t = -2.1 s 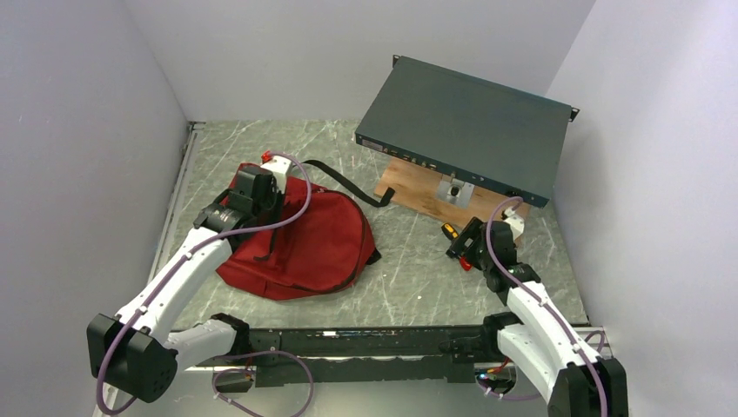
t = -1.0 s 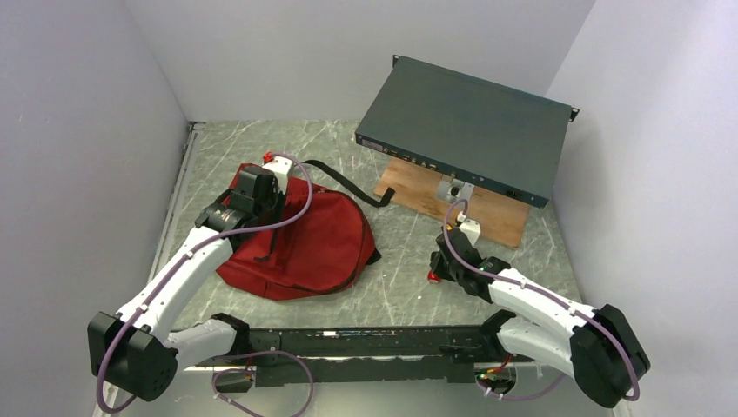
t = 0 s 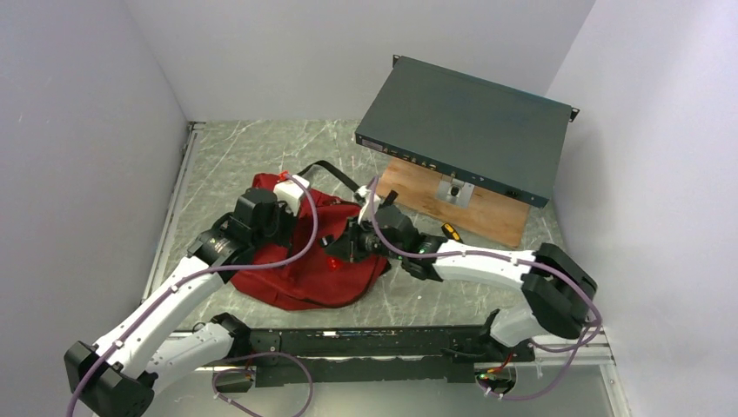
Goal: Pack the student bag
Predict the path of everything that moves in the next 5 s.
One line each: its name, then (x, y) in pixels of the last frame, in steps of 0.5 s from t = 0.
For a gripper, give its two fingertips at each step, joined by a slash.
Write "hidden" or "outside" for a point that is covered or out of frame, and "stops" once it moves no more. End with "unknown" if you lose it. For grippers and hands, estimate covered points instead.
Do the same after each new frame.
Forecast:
robot's left gripper: (295, 223)/(295, 223) (293, 222)/(293, 222) (282, 217)/(282, 217) (279, 215)/(279, 215) (279, 216)/(279, 216) (279, 216)/(279, 216) (282, 216)/(282, 216) (277, 214)/(277, 214) (279, 216)/(279, 216) (282, 218)/(282, 218) (308, 230)/(308, 230)
robot's right gripper: (328, 249)/(330, 249) (294, 241)/(296, 240) (274, 222)/(276, 221) (273, 227)/(280, 223) (288, 234)/(298, 230) (292, 233)/(307, 229) (290, 223)/(311, 225) (290, 217)/(305, 219) (310, 223)/(310, 223) (314, 233)/(314, 233) (318, 233)/(318, 233)

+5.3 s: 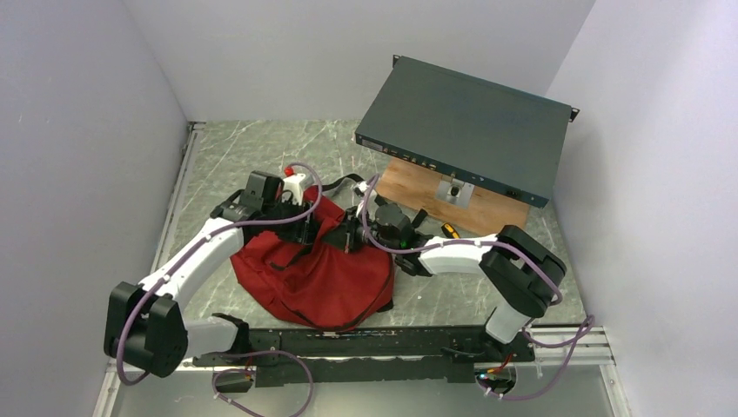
robot's left gripper: (310, 237)/(322, 241) (262, 240)/(293, 238) (233, 262)/(261, 244) (207, 271)/(237, 250) (204, 274)/(235, 254) (211, 277)/(242, 258) (233, 281)/(259, 260) (260, 280)/(276, 261) (285, 269)/(296, 263) (285, 267)/(285, 267) (276, 274)/(287, 267)
robot's right gripper: (321, 237)/(321, 237) (319, 245)/(330, 238) (301, 278)/(309, 254) (271, 286)/(270, 268) (267, 288)/(266, 271) (268, 275)/(268, 274) (272, 258)/(273, 257) (283, 248)/(283, 248) (289, 240)/(289, 240) (314, 211)/(315, 211) (330, 197)/(343, 191)

